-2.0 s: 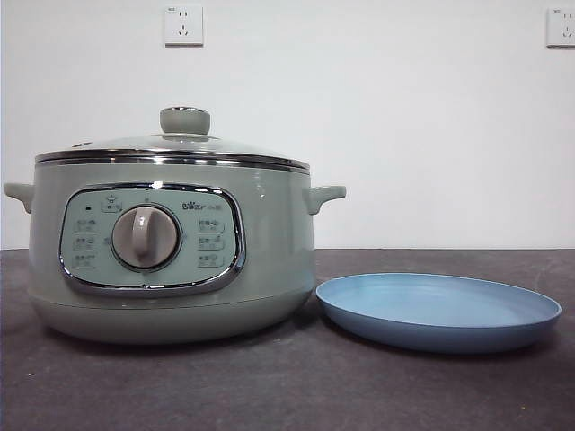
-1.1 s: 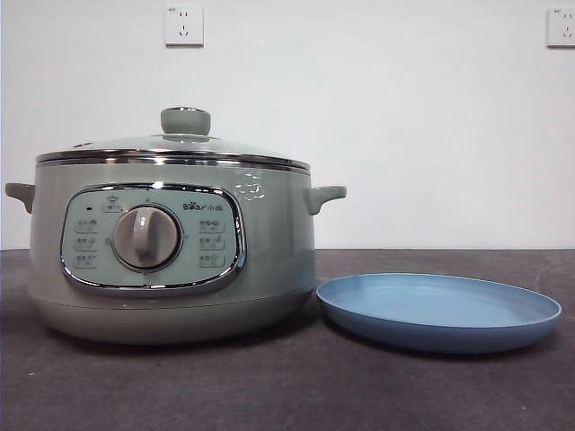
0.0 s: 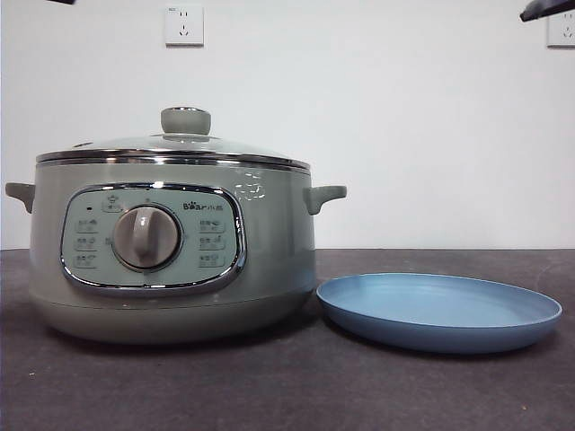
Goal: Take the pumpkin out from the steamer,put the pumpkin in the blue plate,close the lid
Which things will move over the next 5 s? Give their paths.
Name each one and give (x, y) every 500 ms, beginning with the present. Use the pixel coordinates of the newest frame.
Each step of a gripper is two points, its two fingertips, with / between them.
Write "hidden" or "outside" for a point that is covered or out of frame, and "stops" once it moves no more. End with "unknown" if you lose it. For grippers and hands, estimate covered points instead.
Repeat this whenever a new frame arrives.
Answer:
glass lid with knob: (172, 145) (172, 145) (172, 145) (173, 144) (163, 119) (123, 29) hidden (27, 3) (51, 1) (70, 1) hidden
orange pumpkin: hidden hidden hidden hidden hidden hidden hidden hidden (328, 104) (464, 126) (465, 207)
left gripper: (73, 3)/(126, 0) (156, 63)/(210, 27) (164, 124)/(224, 110) (170, 132)/(216, 130) (167, 124)/(214, 123) outside outside outside outside outside outside
right gripper: (467, 0)/(521, 18) (469, 0)/(524, 27) (475, 0)/(531, 36) (475, 0)/(531, 37) (457, 0)/(515, 37) (354, 4)/(420, 52) (206, 51)/(282, 103) (157, 210)/(237, 222) (266, 131)/(339, 113) (420, 133)/(503, 114) (419, 206)/(509, 201)

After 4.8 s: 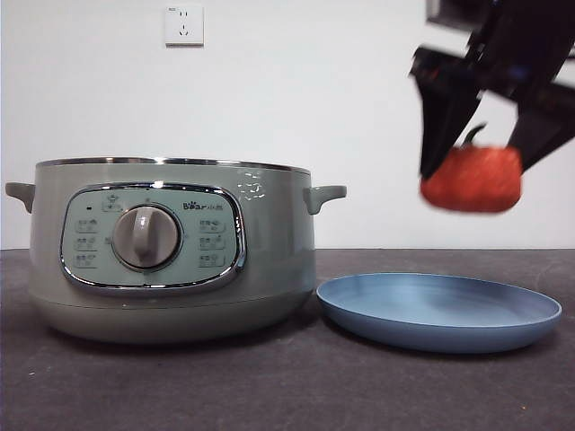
glass lid with knob: hidden hidden hidden (127, 46) (169, 126) (172, 145) stops
orange pumpkin: (471, 177) (459, 244) (452, 287) stops
left gripper: outside outside outside outside (164, 106)/(211, 104) (166, 131)/(215, 127) (132, 80)/(188, 71) (89, 4)/(144, 0) (24, 4)/(76, 0) outside outside
right gripper: (425, 177)/(516, 172) (411, 242)/(501, 237) (398, 247)/(487, 248) (408, 114)/(493, 135) (441, 1)/(520, 34) (461, 0)/(528, 28) (464, 0)/(530, 31) outside outside outside outside

